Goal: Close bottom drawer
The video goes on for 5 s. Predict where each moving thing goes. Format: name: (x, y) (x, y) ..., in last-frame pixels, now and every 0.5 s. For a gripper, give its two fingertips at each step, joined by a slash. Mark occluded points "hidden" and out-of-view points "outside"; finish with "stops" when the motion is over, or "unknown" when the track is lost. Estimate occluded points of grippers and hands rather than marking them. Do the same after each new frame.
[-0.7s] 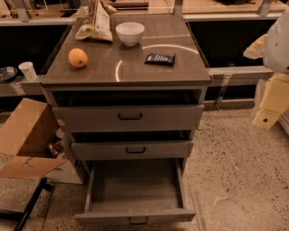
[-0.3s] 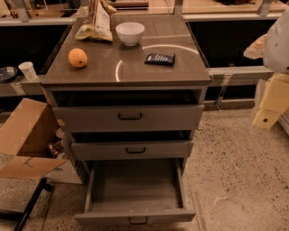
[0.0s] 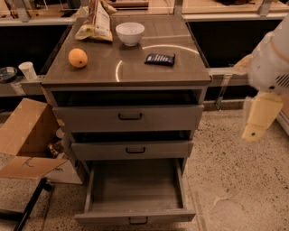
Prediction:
robot gripper with yellow fingers: (248, 141)/(233, 70) (223, 181)/(207, 119) (209, 200)/(193, 143) (202, 208)/(186, 155) (187, 221)/(173, 173) (178, 228)/(164, 184) (172, 229)/(159, 193) (171, 229)/(159, 202) (175, 229)/(164, 215) (178, 229)/(169, 227) (178, 229)/(170, 228)

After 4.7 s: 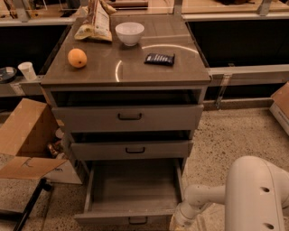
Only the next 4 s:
gray drawer with black handle: (135, 193) (135, 193) (135, 192) (135, 191) (135, 189) (135, 184) (135, 180) (135, 177) (135, 176)
robot gripper with yellow fingers: (179, 229)/(170, 228) (178, 229)/(170, 228) (177, 229)/(169, 227) (178, 229)/(169, 223) (180, 229)/(169, 214) (177, 229)/(167, 200) (171, 219)/(165, 192) (167, 205)/(164, 188) (166, 195)/(165, 188)

